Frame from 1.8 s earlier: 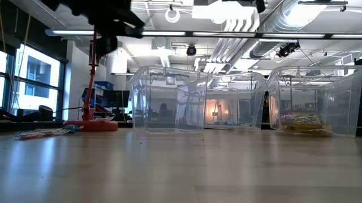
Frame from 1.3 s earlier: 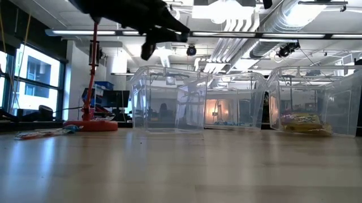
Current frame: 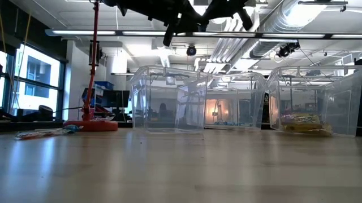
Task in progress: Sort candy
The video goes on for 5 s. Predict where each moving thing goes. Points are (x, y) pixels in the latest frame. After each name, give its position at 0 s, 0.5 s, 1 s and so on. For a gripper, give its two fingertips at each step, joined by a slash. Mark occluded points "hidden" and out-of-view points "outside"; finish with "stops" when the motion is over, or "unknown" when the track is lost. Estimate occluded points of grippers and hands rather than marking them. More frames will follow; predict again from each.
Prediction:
blue wrapped lollipop: (202, 24) (247, 39) (291, 55) (315, 81) (331, 117) stops
blue wrapped lollipop: (71, 129) (71, 129) (71, 129) (71, 129) (71, 129) (71, 129) (71, 129) (66, 124) (119, 32) hidden (223, 52)
robot's left gripper: (206, 28)/(208, 25) (196, 33)/(202, 21) (158, 14)/outside outside (110, 17)/outside (67, 90)/(74, 90) (72, 124)/(75, 127) (72, 128)/(72, 128) (115, 37)/(115, 37) outside (227, 33)/(227, 33)
robot's right gripper: (202, 18)/(202, 18) (225, 10)/(225, 10) (285, 50)/(285, 50) (308, 76)/(308, 76) (298, 61)/(309, 62) (256, 27)/(267, 34) (246, 24)/(256, 32) (246, 24)/(256, 32) (246, 15)/(254, 26) outside (264, 10)/(274, 19)

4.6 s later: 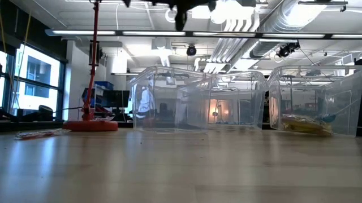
blue wrapped lollipop: (331, 117) (331, 117) (331, 117) (331, 117) (333, 119) (334, 119) (335, 117) (338, 106) (316, 118) (306, 125) (306, 125)
blue wrapped lollipop: hidden (223, 52) (224, 88) (225, 123) (223, 123) (222, 123) (221, 123) (217, 123) stops
clear plastic bin: (171, 100) (171, 100) (171, 100) (171, 100) (166, 99) (165, 99) (164, 99) (160, 99) stops
clear bin of blue lollipops: (226, 101) (226, 101) (226, 101) (226, 101) (221, 101) (219, 101) (219, 101) (216, 103) (213, 104) stops
clear bin of yellow packets: (315, 100) (315, 100) (315, 100) (315, 100) (316, 101) (316, 101) (317, 99) (316, 88) (303, 94) (298, 98) (298, 98)
yellow candy packets: (305, 125) (305, 125) (305, 125) (305, 125) (310, 128) (312, 129) (314, 126) (319, 121) (296, 124) (285, 126) (285, 126)
robot's left gripper: outside (227, 42)/(227, 42) (227, 53)/(233, 45) (230, 3)/outside outside outside outside outside outside outside outside
robot's right gripper: outside (269, 17)/(280, 24) (292, 46)/(305, 49) (320, 87)/(335, 87) (328, 108)/(340, 107) (305, 93)/(311, 93) (334, 108)/(334, 110) (341, 113)/(340, 119) (314, 112)/(314, 112) (284, 76)/(287, 80) (286, 45)/(293, 48)

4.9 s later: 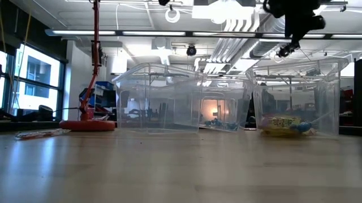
blue wrapped lollipop: (306, 125) (306, 125) (306, 125) (305, 126) (310, 48) (336, 91) (349, 122) (344, 132) stops
clear bin of yellow packets: (298, 98) (298, 98) (298, 98) (296, 97) (301, 65) (307, 67) (308, 76) (305, 88) (304, 92) stops
yellow candy packets: (285, 126) (285, 126) (285, 126) (283, 126) (293, 89) (306, 108) (313, 121) (311, 124) stops
robot's left gripper: outside (186, 3)/outside (174, 49)/(177, 28) (174, 48)/(177, 27) (173, 48)/(177, 26) (175, 46)/(178, 25) stops
robot's right gripper: (286, 37)/(292, 44) (277, 33)/(281, 41) (287, 51)/(289, 54) (287, 82)/(288, 80) (287, 4)/(287, 6) outside (287, 34)/(287, 35) (266, 32)/(273, 46) (311, 43)/(317, 49) (337, 100)/(341, 101) (346, 130)/(348, 129)

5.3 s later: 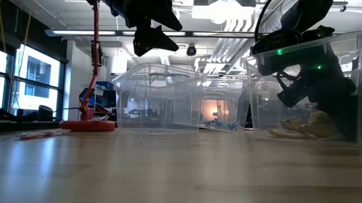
wrapped red candy cane: (42, 134) (42, 134) (42, 134) (42, 134) (42, 134) (42, 134) (42, 134) (42, 134) (42, 134) (53, 134) (98, 131)
yellow candy packets: (312, 127) (316, 127) (322, 126) stops
robot's left gripper: (177, 49)/(181, 31) (179, 54)/(183, 38) (178, 51)/(181, 33) outside outside (163, 15)/outside (168, 42)/(171, 31) (49, 90)/(49, 89) (30, 132)/(49, 130) (41, 139)/(45, 139) (107, 41)/(107, 41)
robot's right gripper: (357, 147)/(356, 143) outside (345, 86)/(345, 87) (261, 32)/(262, 34) (209, 71)/(214, 72) (211, 66)/(216, 68) (229, 28)/(234, 34) (225, 26)/(230, 32) (224, 27)/(228, 32) (225, 28)/(229, 33) (230, 28)/(234, 33)

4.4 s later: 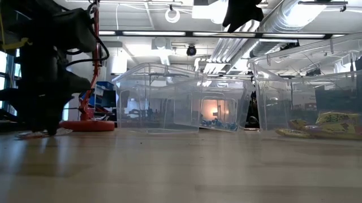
wrapped red candy cane: (44, 134) (89, 131) (134, 129) (153, 129) stops
robot's left gripper: (38, 140)/(52, 139) (84, 70)/(84, 70) (150, 46)/(151, 45) (116, 58)/(122, 49) outside outside outside outside outside outside outside

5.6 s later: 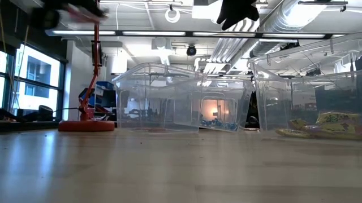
wrapped red candy cane: (84, 15) (148, 53) (164, 121) (164, 129) stops
wrapped red candy cane: (99, 118) (99, 118) (99, 118) (99, 118) (99, 118) (98, 118) (97, 118) (78, 90) (98, 76) (128, 65) (157, 55)
robot's left gripper: (96, 20)/(96, 19) (159, 40)/(161, 38) (135, 55)/(144, 44) (92, 72)/(106, 62) (89, 112)/(106, 105) (91, 126)/(108, 120) (98, 125)/(99, 125) (85, 93)/(85, 93) (114, 26)/(114, 26) (154, 46)/(154, 46) (151, 59)/(151, 59)
robot's right gripper: (219, 24)/(223, 30) (203, 12)/(208, 19) (203, 12)/(208, 19) (207, 15)/(212, 22) (207, 17)/(212, 23) (203, 13)/(208, 19) (202, 12)/(207, 18) (202, 12)/(208, 19) (201, 13)/(207, 20) (196, 7)/(202, 15) (197, 8)/(202, 15)

